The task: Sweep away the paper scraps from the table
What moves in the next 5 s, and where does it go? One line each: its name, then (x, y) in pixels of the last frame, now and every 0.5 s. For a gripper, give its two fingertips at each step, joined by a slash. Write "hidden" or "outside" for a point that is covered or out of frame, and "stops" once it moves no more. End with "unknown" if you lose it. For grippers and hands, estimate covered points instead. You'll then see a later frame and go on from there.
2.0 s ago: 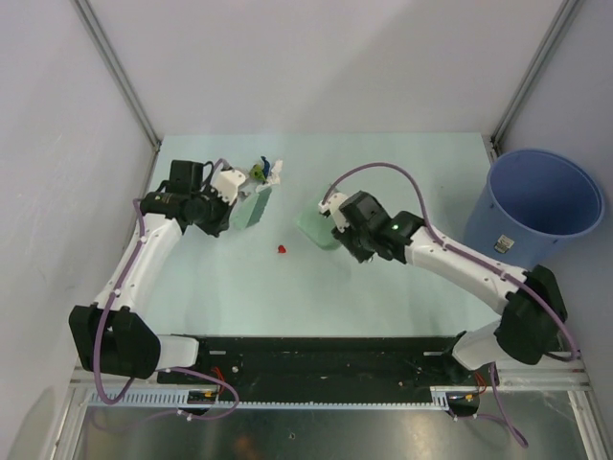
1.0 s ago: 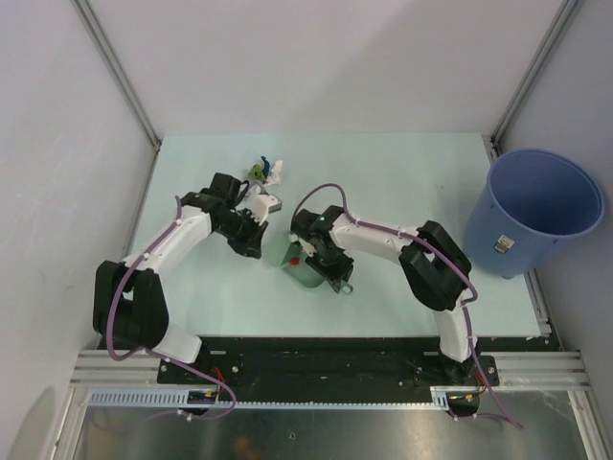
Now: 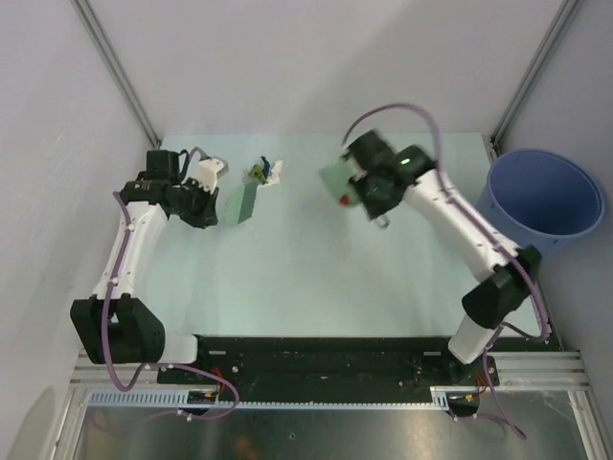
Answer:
green dustpan: (347, 186) (433, 174) (505, 185) (561, 195) (521, 189) (482, 182) (461, 169) (531, 140) (499, 101) (335, 193) (316, 248)
blue waste bin: (533, 211) (533, 211) (533, 211) (532, 211) (513, 204) (493, 197) (480, 194) (491, 193) stops
red paper scrap: (344, 199) hidden hidden hidden hidden (447, 172) (436, 171) hidden hidden hidden hidden
robot's right gripper: (373, 216)/(380, 211) (563, 206)/(575, 203) (598, 207)/(608, 201) (574, 231)/(581, 224) (539, 227)/(545, 220) (520, 205)/(528, 199) (502, 184)/(508, 177) (554, 172)/(559, 163) (537, 146)/(544, 138) (360, 209)/(365, 202) (344, 273)/(349, 267)

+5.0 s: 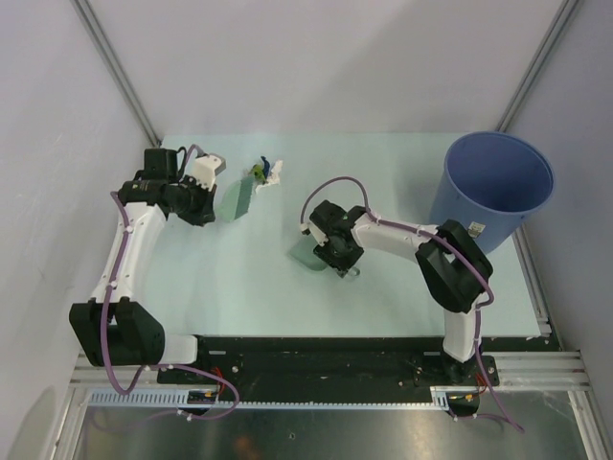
green hand brush: (232, 199) (231, 199) (232, 199) (231, 199) hidden (249, 196) (269, 215) (260, 193) (268, 192) (275, 199) (249, 179)
green dustpan: (315, 253) (318, 250) (318, 250) (316, 245) (310, 230) (314, 243) (304, 238) (303, 232) (299, 218) (297, 218) (340, 175)
green paper scrap: (257, 172) (257, 172) (257, 172) (257, 172) (257, 172) (267, 178) (266, 195) hidden (282, 202) (299, 213) (335, 172)
white paper scrap: (273, 175) (273, 175) (273, 175) (273, 175) (273, 175) (276, 174) (275, 174) (275, 174) (277, 176) (282, 190) (279, 191)
grey paper scrap: hidden hidden hidden hidden (243, 195) (260, 199) hidden (294, 208) (297, 207) hidden (345, 185)
robot's left gripper: (213, 218)/(214, 218) (213, 218)/(213, 218) (213, 217)/(214, 218) (213, 215)/(214, 216) (217, 185)/(218, 186) (234, 209)/(235, 210) (258, 241)/(259, 241) (230, 189)/(231, 189) (254, 205)/(255, 206) (256, 206)/(257, 206) (216, 191)/(217, 191)
robot's right gripper: (342, 275)/(350, 266) (335, 274)/(359, 252) (342, 277)/(356, 266) (343, 278)/(348, 273) (340, 257)/(346, 251) (345, 264)/(350, 258) (335, 259)/(340, 253) (340, 257)/(344, 252) (331, 241)/(335, 236) (331, 248)/(335, 242) (348, 224)/(353, 218)

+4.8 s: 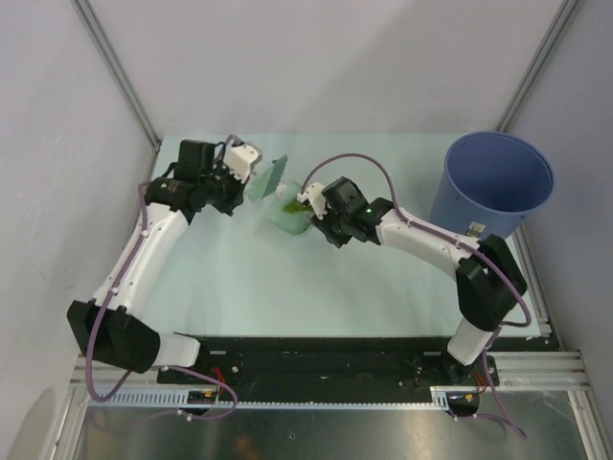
green hand brush: (262, 181) (227, 176) (226, 179) (226, 181) (226, 182) (246, 190) (259, 179) (271, 178) (285, 198) (286, 199) (266, 168)
green dustpan: (295, 213) (413, 113) (527, 130) (540, 148) (522, 160) (491, 106) (387, 158) (319, 223) (311, 231) (306, 229) (318, 207)
green paper scrap: (296, 206) (400, 115) hidden hidden hidden hidden hidden hidden hidden hidden hidden
blue paper scrap: hidden (272, 170) (272, 170) (272, 170) (272, 170) (272, 170) (272, 170) (281, 178) hidden (309, 200) (323, 177)
white paper scrap: (279, 191) (279, 192) (279, 192) (279, 192) (279, 192) (279, 192) (279, 192) (285, 195) (303, 217) (311, 226) (322, 202)
grey paper scrap: (308, 217) (406, 133) hidden hidden hidden hidden hidden hidden hidden hidden hidden
robot's left gripper: (241, 199)/(241, 200) (211, 197)/(212, 198) (209, 200)/(210, 201) (209, 202)/(209, 203) (209, 203)/(210, 203) (225, 209)/(226, 209) (240, 177)/(240, 177) (257, 190)/(257, 190) (276, 224)/(277, 225) (263, 213)/(264, 213) (246, 178)/(246, 179)
robot's right gripper: (331, 239)/(336, 233) (431, 165)/(441, 162) (534, 192)/(545, 188) (560, 204)/(569, 197) (539, 212)/(544, 204) (553, 153)/(564, 147) (359, 198)/(365, 192) (353, 243)/(358, 238) (347, 247)/(352, 242) (342, 251)/(346, 246) (340, 243)/(345, 237)

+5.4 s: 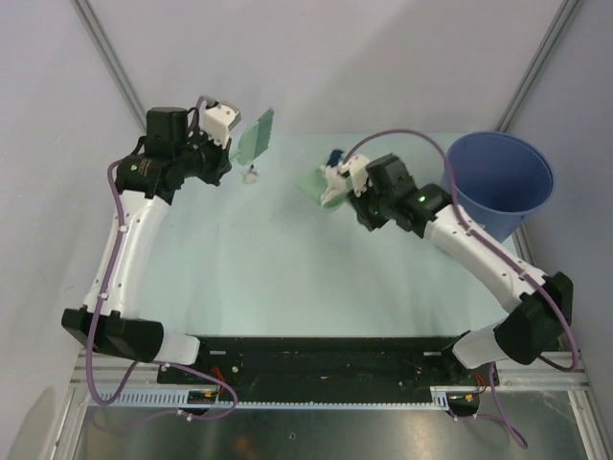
green hand brush: (249, 143) (252, 161) (252, 162) (251, 161) hidden hidden hidden hidden (247, 210) (265, 215) (270, 204)
green dustpan: (328, 189) (462, 129) (510, 140) (529, 152) (474, 103) (375, 134) (331, 200) (328, 218) (316, 240) (304, 239) (297, 222)
blue paper scrap: (335, 157) (475, 106) hidden hidden hidden hidden hidden hidden hidden hidden hidden
white paper scrap: (332, 183) (461, 134) (482, 147) (482, 160) hidden hidden hidden hidden hidden hidden hidden
grey paper scrap: (251, 175) hidden hidden hidden (251, 175) hidden hidden hidden (284, 225) hidden hidden
robot's left gripper: (229, 165)/(230, 166) (233, 183)/(234, 183) (232, 183)/(233, 183) (229, 182)/(229, 183) (228, 181)/(229, 182) (228, 167)/(229, 168) (239, 184)/(239, 184) (257, 216)/(258, 217) (244, 217)/(245, 217) (251, 229)/(252, 229) (252, 221)/(253, 221)
robot's right gripper: (362, 218)/(368, 213) (480, 177)/(491, 174) (549, 210)/(557, 203) (557, 204)/(564, 195) (548, 131)/(558, 123) (375, 172)/(382, 165) (368, 229)/(373, 223) (367, 249)/(372, 243) (357, 281)/(362, 276) (332, 257)/(337, 252) (331, 253)/(335, 248)

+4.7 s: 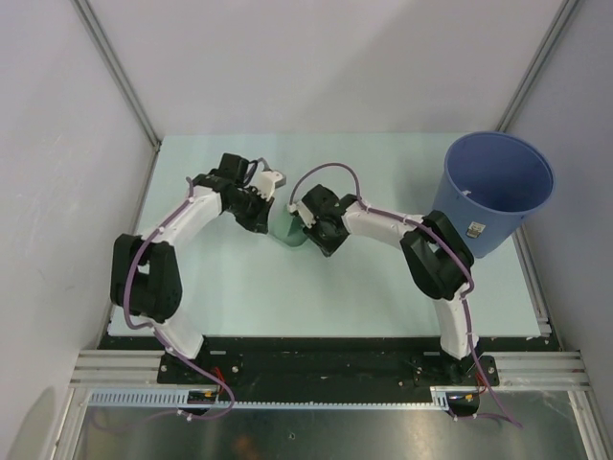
green hand brush: (283, 220) (258, 188) (246, 186) (237, 185) (239, 189) (239, 189) (242, 191) (242, 194) (248, 191) (325, 205) (333, 216)
green dustpan: (298, 228) (297, 216) (422, 169) (538, 138) (527, 145) (495, 98) (344, 137) (335, 219) stops
robot's left gripper: (266, 230)/(266, 231) (237, 208)/(238, 209) (219, 206)/(219, 206) (219, 207)/(220, 207) (221, 209)/(221, 210) (222, 210)/(222, 210) (223, 213)/(224, 213) (223, 215)/(224, 216) (231, 209)/(232, 210) (302, 201)/(302, 201) (320, 209)/(320, 239)
robot's right gripper: (328, 253)/(332, 248) (333, 244)/(338, 238) (422, 179)/(430, 174) (559, 203)/(569, 196) (565, 188)/(571, 179) (532, 151)/(543, 144) (359, 189)/(366, 187) (348, 250)/(355, 249) (335, 247)/(364, 242) (400, 196)/(438, 198) (408, 210)/(445, 211)

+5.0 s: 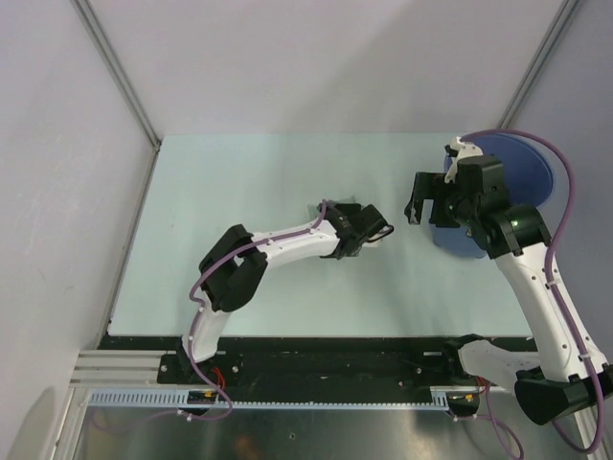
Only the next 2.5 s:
robot's left gripper: (319, 209)/(320, 239) (305, 208)/(311, 244) (232, 244)/(250, 263) (206, 232)/(235, 238) (200, 226)/(231, 228) unknown
robot's right gripper: (408, 210)/(445, 211) (392, 226)/(425, 221) (384, 245)/(413, 237) (412, 245)/(443, 243) (413, 236)/(443, 234) unknown

